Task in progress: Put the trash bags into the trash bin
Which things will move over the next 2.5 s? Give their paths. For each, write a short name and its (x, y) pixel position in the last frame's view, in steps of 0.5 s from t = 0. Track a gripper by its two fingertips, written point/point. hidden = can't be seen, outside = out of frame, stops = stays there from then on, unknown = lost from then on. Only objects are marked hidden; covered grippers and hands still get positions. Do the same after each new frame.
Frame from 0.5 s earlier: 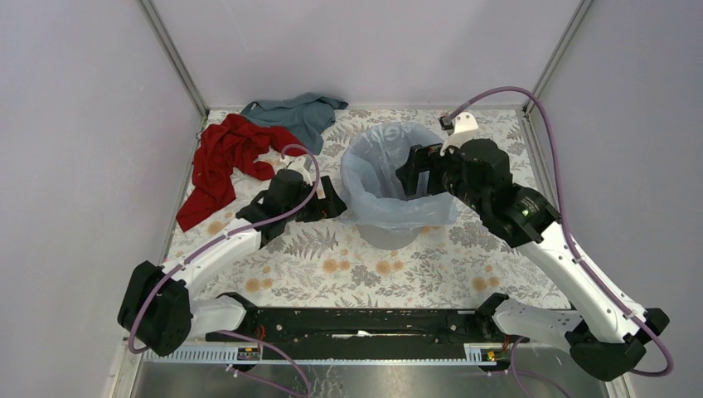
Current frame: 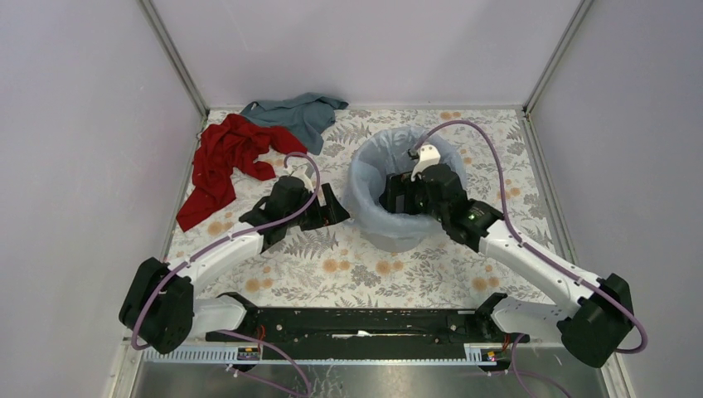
grey trash bin lined with blue bag: (403, 187) (401, 193) (401, 194) (449, 179) (467, 168) (479, 161)
robot's left gripper: (327, 220)/(348, 214) (319, 218)/(343, 213) (332, 212)/(353, 208) (404, 206)/(422, 201) (420, 206)/(439, 204) (347, 163)/(368, 180)
robot's right gripper: (380, 198)/(409, 190) (371, 156)/(401, 148) (397, 160)/(429, 150) (430, 174)/(463, 164) (447, 182)/(481, 172) (439, 176)/(474, 164)

